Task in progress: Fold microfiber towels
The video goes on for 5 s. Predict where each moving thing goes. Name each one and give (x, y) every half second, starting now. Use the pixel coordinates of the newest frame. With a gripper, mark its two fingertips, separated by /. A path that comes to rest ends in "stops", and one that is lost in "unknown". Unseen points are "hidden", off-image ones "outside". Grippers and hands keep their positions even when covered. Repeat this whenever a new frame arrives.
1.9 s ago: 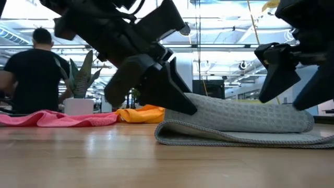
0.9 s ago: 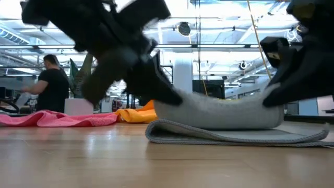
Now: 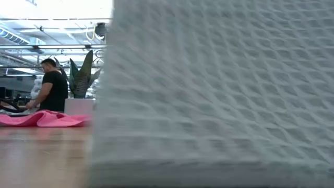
grey microfiber towel: (219, 94) (213, 107) (215, 113) (221, 122) (225, 130) (225, 131) (225, 131) (225, 131) (225, 131) (226, 133) (228, 134)
robot's left gripper: outside (164, 57)/(164, 57) (165, 82)/(165, 83) (151, 95)/(151, 96) (142, 129)/(139, 132) (142, 87)/(141, 88) (141, 122)/(141, 124) (141, 125)/(140, 126) (136, 118)/(135, 120) (136, 114)/(136, 116) (136, 128)/(135, 130)
robot's right gripper: outside (228, 49)/(228, 49) (243, 75)/(243, 75) (242, 105)/(241, 105) (250, 129)/(242, 126) (214, 77)/(209, 80) (171, 108)/(169, 108) (162, 127)/(157, 126) (157, 125)/(157, 125) (157, 124)/(157, 124) (158, 121)/(156, 119)

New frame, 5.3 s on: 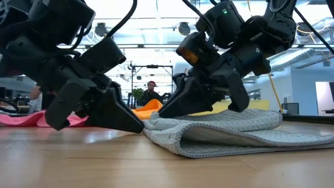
grey microfiber towel: (229, 134) (226, 131) (226, 132) (228, 134) (227, 133) (227, 133) (223, 134) (213, 134) (213, 134) (211, 133) (210, 118)
robot's left gripper: (142, 130)/(141, 133) (142, 130)/(141, 133) (142, 130)/(142, 132) (142, 129)/(142, 132) (140, 128)/(139, 131) (153, 92)/(151, 92) (158, 132)/(158, 134) (159, 108)/(159, 108) (153, 124)/(154, 125) (155, 121)/(156, 122) (155, 99)/(155, 100)
robot's right gripper: (159, 124)/(158, 123) (152, 110)/(152, 110) (151, 111)/(151, 110) (151, 123)/(151, 122) (172, 112)/(169, 109) (224, 112)/(220, 112) (221, 131)/(221, 131) (233, 79)/(230, 80) (202, 128)/(188, 122) (198, 150)/(188, 143) (198, 134)/(197, 133)

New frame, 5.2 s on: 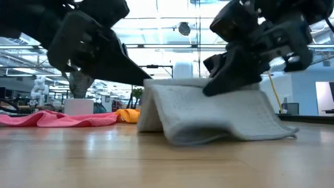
grey microfiber towel: (210, 112) (240, 57) (235, 77) (229, 96) (223, 116) (223, 116) (223, 116) (223, 99) (223, 77) (201, 108) (200, 114)
robot's left gripper: (153, 84)/(153, 84) (147, 64)/(146, 64) (145, 69)/(144, 69) (144, 71)/(143, 71) (144, 71)/(143, 71) (145, 70)/(144, 70) (146, 71)/(145, 71) (142, 50)/(141, 49) (133, 23)/(131, 20) (131, 29)/(129, 27) (130, 32)/(128, 31)
robot's right gripper: (201, 103)/(200, 103) (228, 40)/(226, 43) (211, 116)/(210, 117) (211, 100)/(206, 109) (215, 104)/(202, 109) (210, 109)/(201, 107) (207, 110)/(207, 110) (210, 57)/(210, 57) (215, 18)/(215, 19) (182, 67)/(182, 67) (177, 76)/(177, 76)

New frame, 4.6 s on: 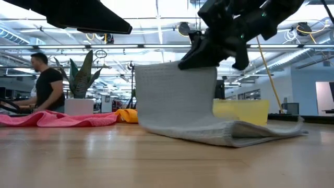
grey microfiber towel: (198, 110) (201, 114) (217, 124) (222, 128) (222, 128) (219, 127) (212, 121) (219, 126) stops
robot's left gripper: (131, 30)/(129, 29) (129, 34)/(127, 32) (131, 35)/(130, 34) (132, 35)/(130, 34) (133, 39)/(132, 37) (132, 42)/(130, 41) (132, 42)/(130, 41) (131, 43)/(130, 42) (141, 59)/(140, 59) (148, 108)/(148, 109) (144, 114)/(144, 115)
robot's right gripper: (178, 73)/(178, 72) (184, 84)/(184, 83) (212, 105)/(212, 105) (226, 113)/(218, 110) (219, 132)/(202, 120) (196, 130)/(193, 126) (187, 107)/(186, 106) (195, 126)/(190, 121) (227, 102)/(214, 98) (220, 112)/(217, 110) (217, 117)/(216, 115)

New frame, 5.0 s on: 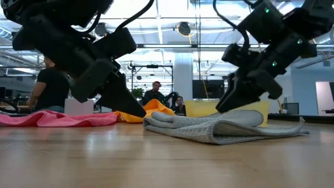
robot's left gripper: (144, 114)/(144, 115) (146, 111)/(147, 112) (156, 108)/(157, 108) (155, 112)/(156, 111) (153, 117)/(153, 117) (155, 101)/(155, 101) (147, 110)/(147, 110) (149, 91)/(151, 89) (149, 126)/(150, 127) (152, 120)/(153, 120) (151, 119)/(152, 119)
robot's right gripper: (217, 117)/(216, 115) (221, 122)/(220, 122) (213, 113)/(213, 113) (213, 113)/(212, 113) (213, 113)/(213, 113) (208, 100)/(207, 100) (209, 114)/(209, 113) (210, 96)/(209, 94) (223, 129)/(222, 129) (216, 107)/(216, 107) (218, 128)/(218, 128)

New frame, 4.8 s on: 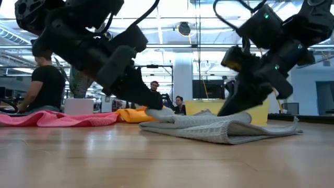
grey microfiber towel: (215, 127) (215, 127) (215, 127) (215, 127) (215, 127) (216, 127) (219, 127) (222, 127) stops
robot's left gripper: (161, 108)/(161, 108) (156, 113)/(156, 113) (153, 116)/(153, 116) (153, 104)/(153, 104) (142, 113)/(146, 113) (161, 95)/(166, 92) (157, 119)/(162, 121) (163, 112)/(169, 112) (158, 119)/(163, 120) (151, 122)/(156, 126) (163, 107)/(168, 107)
robot's right gripper: (217, 124)/(217, 124) (217, 114)/(217, 114) (225, 134)/(225, 134) (223, 123)/(223, 123) (227, 133)/(226, 133) (222, 113)/(219, 113) (233, 126)/(231, 125) (219, 125)/(219, 124) (214, 112)/(214, 112) (225, 126)/(225, 126) (228, 99)/(221, 99)

